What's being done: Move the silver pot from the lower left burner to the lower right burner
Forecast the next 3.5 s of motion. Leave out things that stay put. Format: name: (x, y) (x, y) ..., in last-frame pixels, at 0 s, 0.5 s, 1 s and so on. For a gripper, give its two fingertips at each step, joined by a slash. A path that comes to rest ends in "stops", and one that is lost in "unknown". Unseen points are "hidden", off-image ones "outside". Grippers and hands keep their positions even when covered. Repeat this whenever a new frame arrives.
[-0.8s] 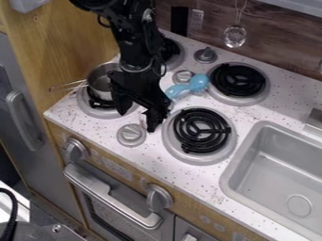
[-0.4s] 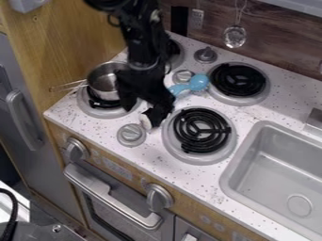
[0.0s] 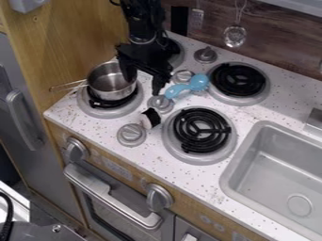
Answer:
silver pot: (110, 82) (110, 83) (111, 84) (122, 83) (141, 81) (173, 110) (194, 128) (199, 129)
black robot gripper: (129, 82)/(155, 96) (128, 86)/(148, 99) (126, 91)/(142, 101) (139, 93)/(150, 102) (161, 94)/(167, 100) (192, 125)/(197, 132) (213, 145)/(218, 153) (217, 147)/(222, 155)

